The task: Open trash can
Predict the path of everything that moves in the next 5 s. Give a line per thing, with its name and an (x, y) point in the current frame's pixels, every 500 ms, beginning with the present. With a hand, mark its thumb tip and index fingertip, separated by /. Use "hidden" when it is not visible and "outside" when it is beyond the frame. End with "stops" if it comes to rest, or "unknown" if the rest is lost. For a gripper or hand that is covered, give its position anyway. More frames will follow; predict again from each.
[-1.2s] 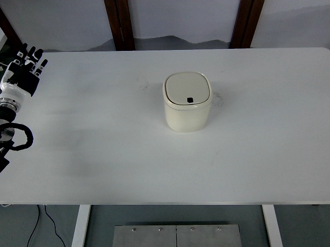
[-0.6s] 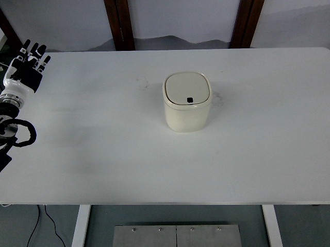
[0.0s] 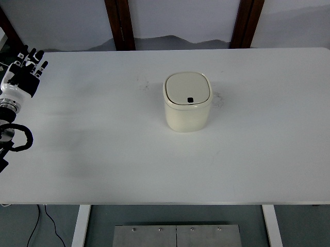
black and white robot hand: (42, 52)/(26, 46) (66, 30)/(50, 19) (122, 35)/(116, 6) (159, 72)/(169, 31) (168, 106)/(195, 72) (166, 116)/(197, 85) (164, 122)/(195, 92) (164, 125)/(194, 96) stops

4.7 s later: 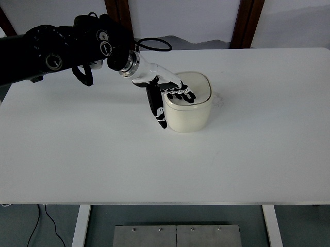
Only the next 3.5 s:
cream trash can with hinged lid: (188, 102) (187, 101) (187, 95) stops
black and white robot hand: (165, 127)/(195, 98) (164, 123)/(193, 93) (168, 78)/(186, 42) (137, 23)/(136, 6) (102, 24)/(96, 14) (68, 38)/(62, 31) (35, 52)/(28, 48) (30, 64)/(25, 63)

